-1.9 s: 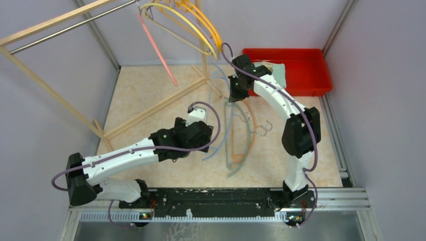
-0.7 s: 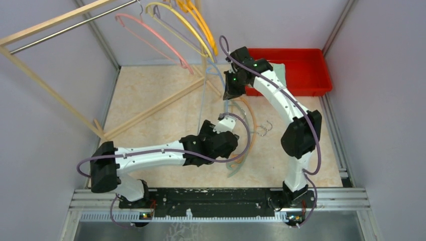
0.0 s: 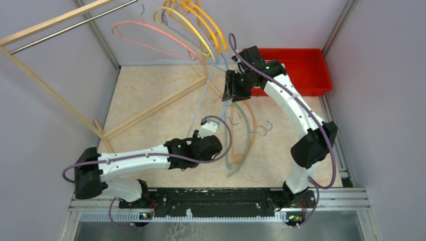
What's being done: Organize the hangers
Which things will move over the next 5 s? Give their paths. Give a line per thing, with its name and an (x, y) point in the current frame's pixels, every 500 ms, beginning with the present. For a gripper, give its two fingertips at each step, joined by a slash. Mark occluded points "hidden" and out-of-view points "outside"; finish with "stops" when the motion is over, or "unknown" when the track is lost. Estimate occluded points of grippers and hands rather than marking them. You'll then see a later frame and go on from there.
blue hanger: (209, 108) (212, 118) (214, 120) (215, 118) (218, 115) (215, 119) (211, 120) (206, 120) (183, 125) (146, 115) (117, 82)
robot's left gripper: (201, 147)/(210, 150) (199, 157)/(208, 160) (201, 161)/(209, 164) (200, 155)/(209, 158) (196, 143)/(211, 150) (208, 129)/(224, 137) (204, 137)/(215, 142) (205, 155)/(205, 155) (196, 154)/(197, 154) (180, 127)/(181, 127) (154, 85)/(154, 85)
robot's right gripper: (224, 99)/(233, 100) (229, 103)/(247, 106) (225, 103)/(229, 106) (225, 95)/(226, 96) (235, 98)/(236, 98) (228, 106)/(229, 107) (228, 101)/(229, 102) (225, 100)/(226, 100) (244, 94)/(258, 103) (245, 98)/(261, 107) (244, 102)/(260, 108)

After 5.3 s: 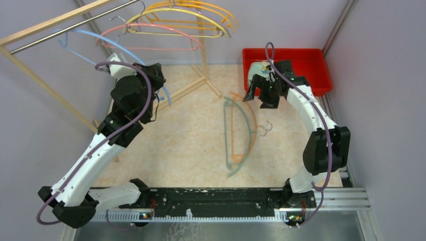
blue hanger: (114, 63) (120, 52) (125, 44) (135, 37) (159, 27) (179, 23) (177, 32) (170, 28) (165, 32) (167, 30) (162, 30)
robot's left gripper: (157, 64)/(158, 64) (154, 50)/(155, 49) (156, 46)/(156, 46) (163, 40)/(163, 40) (182, 31)/(182, 31) (195, 35)/(198, 32) (183, 41)/(195, 33) (178, 47)/(191, 39) (172, 78)/(185, 79) (177, 120)/(190, 121) (199, 133)/(212, 139)
robot's right gripper: (244, 100)/(260, 107) (243, 99)/(260, 105) (243, 98)/(259, 104) (242, 99)/(259, 105) (243, 99)/(259, 105) (244, 99)/(260, 105) (244, 99)/(260, 105) (245, 101)/(262, 106) (243, 116)/(255, 117) (243, 123)/(253, 123) (248, 122)/(248, 122)

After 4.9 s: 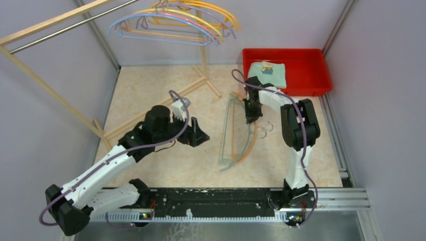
blue hanger: (162, 30) (164, 31) (167, 32) (169, 32) (170, 33) (169, 35) (166, 35) (166, 36) (166, 37) (165, 37) (174, 37)
green hanger: (235, 133) (230, 122) (226, 112) (216, 113) (184, 113) (141, 87) (119, 56) (132, 46) (132, 44) (133, 41) (152, 45)
robot's left gripper: (196, 132)/(209, 137) (223, 125)/(237, 135) (223, 132)/(237, 142) (228, 139)/(229, 140) (203, 140)/(204, 140) (178, 98)/(179, 98) (165, 59)/(165, 58) (169, 51)/(170, 51) (164, 46)/(164, 46) (165, 44)/(166, 44) (163, 51)/(175, 44)
robot's right gripper: (248, 122)/(249, 122) (240, 104)/(241, 104) (239, 100)/(240, 100) (237, 96)/(239, 96) (248, 98)/(266, 102) (246, 103)/(264, 107) stops

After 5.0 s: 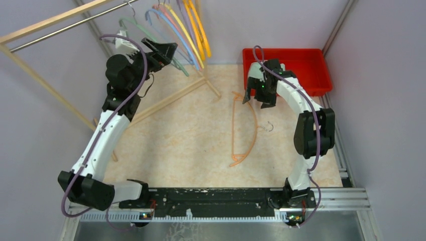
blue hanger: (174, 37) (169, 31) (170, 34) (168, 31) (165, 30) (163, 29) (165, 30) (166, 30) stops
green hanger: (153, 45) (148, 46) (149, 50) (148, 45) (148, 44) (143, 40) (146, 40) (149, 41) (150, 42) (150, 45) (148, 47)
light orange hanger: (244, 129) (244, 129) (244, 129) (242, 130) (225, 115) (217, 111) (214, 112) (204, 120) (181, 121) (132, 96) (110, 69)
robot's left gripper: (162, 51)/(175, 44) (154, 61)/(168, 56) (144, 81)/(161, 79) (158, 123)/(173, 124) (187, 129)/(201, 135) (213, 128)/(227, 136) (220, 131)/(233, 139) (222, 136)/(223, 136) (200, 136)/(201, 136) (172, 100)/(173, 99) (140, 60)/(140, 59)
robot's right gripper: (243, 103)/(261, 107) (244, 113)/(262, 115) (248, 123)/(263, 123) (255, 123)/(255, 123) (238, 111)/(238, 111) (230, 106)/(231, 106) (227, 107)/(227, 107) (224, 105)/(230, 105) (245, 99)/(264, 103) (242, 105)/(260, 109) (239, 104)/(257, 107)

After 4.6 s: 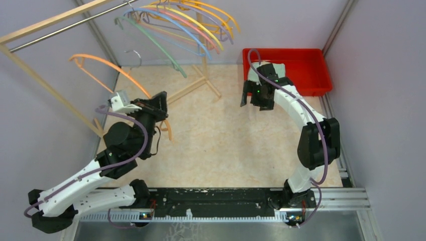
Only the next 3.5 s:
light orange hanger: (122, 91) (107, 63) (116, 57) (116, 54) (121, 51) (128, 54) (133, 55) (133, 55)
robot's left gripper: (164, 92)/(165, 92) (144, 59)/(145, 59) (151, 54)/(151, 53) (146, 48)/(146, 48) (143, 45)/(143, 45) (143, 56)/(155, 46) (136, 81)/(152, 76) (146, 114)/(163, 110)
robot's right gripper: (242, 105)/(260, 109) (239, 103)/(257, 106) (239, 104)/(257, 107) (239, 107)/(257, 110) (239, 106)/(257, 109) (239, 107)/(257, 110) (240, 115)/(258, 116) (239, 112)/(257, 112)

